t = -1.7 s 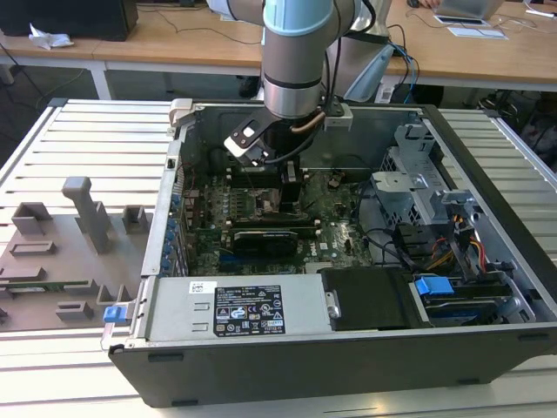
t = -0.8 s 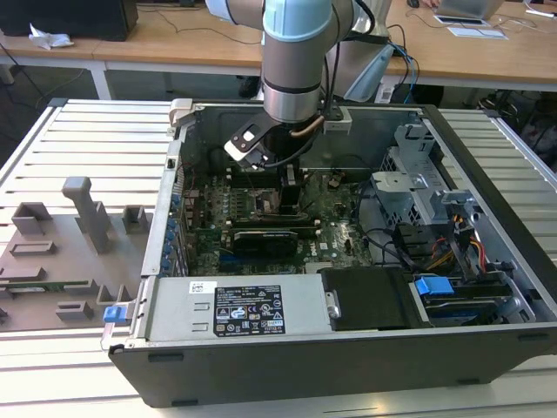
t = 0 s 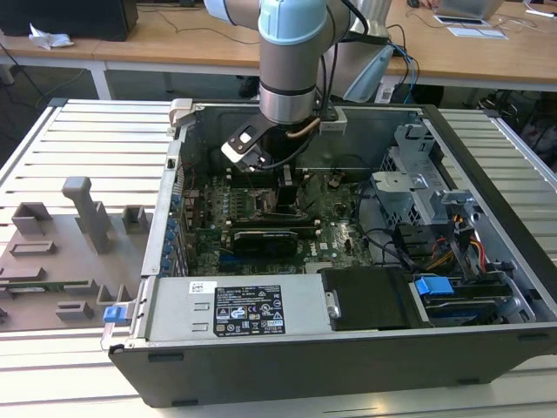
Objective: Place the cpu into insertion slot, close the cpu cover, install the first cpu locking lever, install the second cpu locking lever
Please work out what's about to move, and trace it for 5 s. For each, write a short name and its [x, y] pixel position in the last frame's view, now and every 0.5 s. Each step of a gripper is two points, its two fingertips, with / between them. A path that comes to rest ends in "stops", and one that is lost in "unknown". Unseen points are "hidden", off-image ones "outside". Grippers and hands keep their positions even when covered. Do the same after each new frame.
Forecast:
gripper: [282, 212]/[279, 194] [279, 212]/[276, 194] [279, 213]/[276, 195] [279, 214]/[277, 196] [279, 214]/[277, 196] [279, 215]/[277, 194] [279, 215]/[277, 194] [280, 208]/[277, 188] [280, 199]/[278, 187] [279, 190]/[279, 189] [279, 186]/[279, 186]

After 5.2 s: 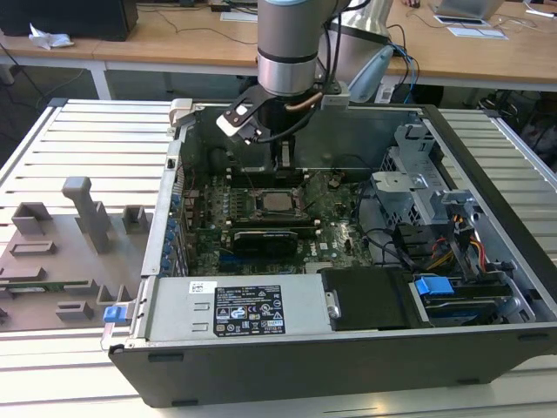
gripper: [280, 186]/[279, 185] [280, 183]/[280, 183] [280, 181]/[280, 181] [280, 178]/[280, 178] [281, 174]/[281, 174] [281, 171]/[281, 170] [281, 168]/[281, 168] [282, 163]/[282, 163] [283, 157]/[283, 157] [283, 152]/[283, 152] [283, 152]/[283, 151]

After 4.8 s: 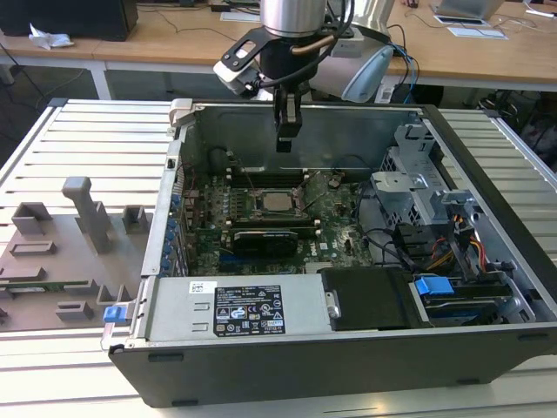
gripper: [283, 152]/[283, 151] [283, 152]/[283, 151] [288, 152]/[288, 151] [316, 152]/[316, 152] [332, 152]/[332, 152] [342, 152]/[342, 152] [353, 152]/[352, 151] [361, 152]/[361, 151] [370, 152]/[369, 151] [378, 152]/[378, 151] [388, 151]/[388, 151]

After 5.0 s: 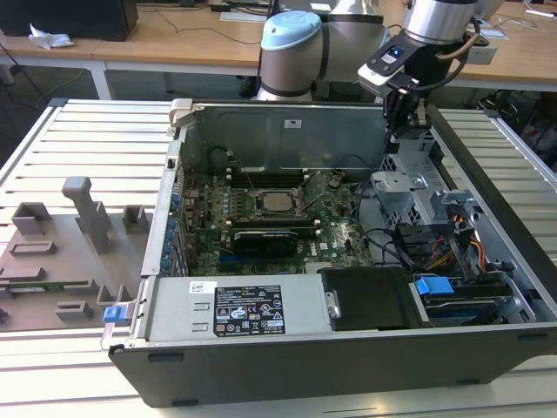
gripper: [388, 151]/[388, 151] [398, 151]/[398, 151] [402, 152]/[402, 152] [398, 154]/[398, 154] [389, 156]/[388, 156] [370, 159]/[370, 158] [353, 162]/[353, 162] [342, 167]/[342, 166] [338, 173]/[338, 173] [333, 180]/[332, 179] [327, 183]/[327, 183]

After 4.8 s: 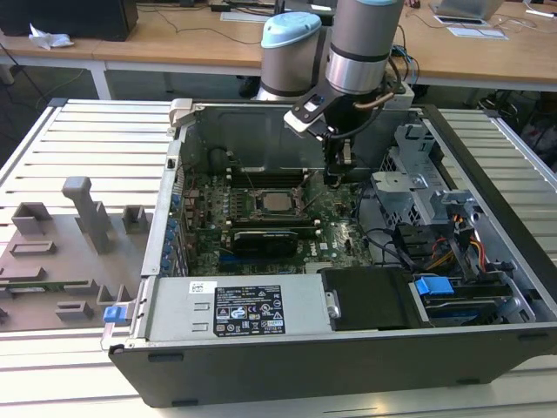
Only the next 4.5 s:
metal CPU cover frame: [311, 190] [305, 189] [299, 191] [293, 194] [286, 198] [279, 202] stops
gripper: [330, 182]/[330, 182] [322, 183]/[322, 183] [317, 184]/[317, 183] [313, 184]/[312, 183] [308, 184]/[308, 184] [303, 184]/[303, 184] [299, 185]/[299, 184] [296, 185]/[296, 185] [294, 185]/[294, 185] [291, 187]/[291, 187]

